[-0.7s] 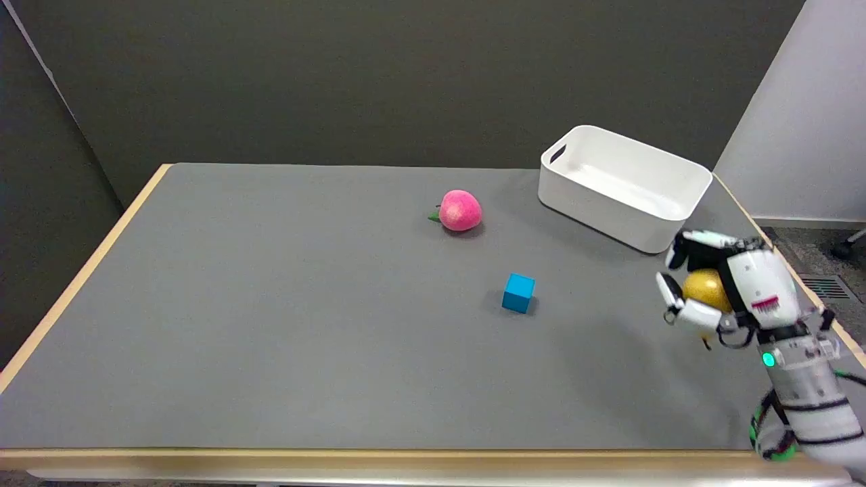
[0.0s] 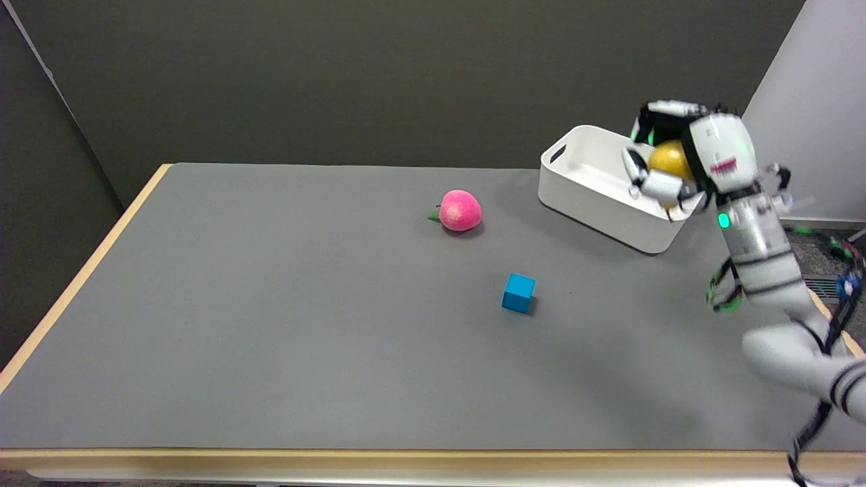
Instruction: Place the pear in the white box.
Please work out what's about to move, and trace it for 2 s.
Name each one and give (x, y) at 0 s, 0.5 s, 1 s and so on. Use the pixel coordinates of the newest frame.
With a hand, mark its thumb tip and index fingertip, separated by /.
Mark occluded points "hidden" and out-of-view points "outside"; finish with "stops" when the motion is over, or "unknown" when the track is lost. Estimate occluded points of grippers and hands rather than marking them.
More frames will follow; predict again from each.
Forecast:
yellow pear: (670, 168) (663, 115) (680, 131) (659, 152) (629, 174)
white robot hand: (626, 150)/(635, 138) (620, 99)/(631, 88) (640, 112)/(652, 106) (621, 104)/(639, 84) (593, 89)/(619, 52)

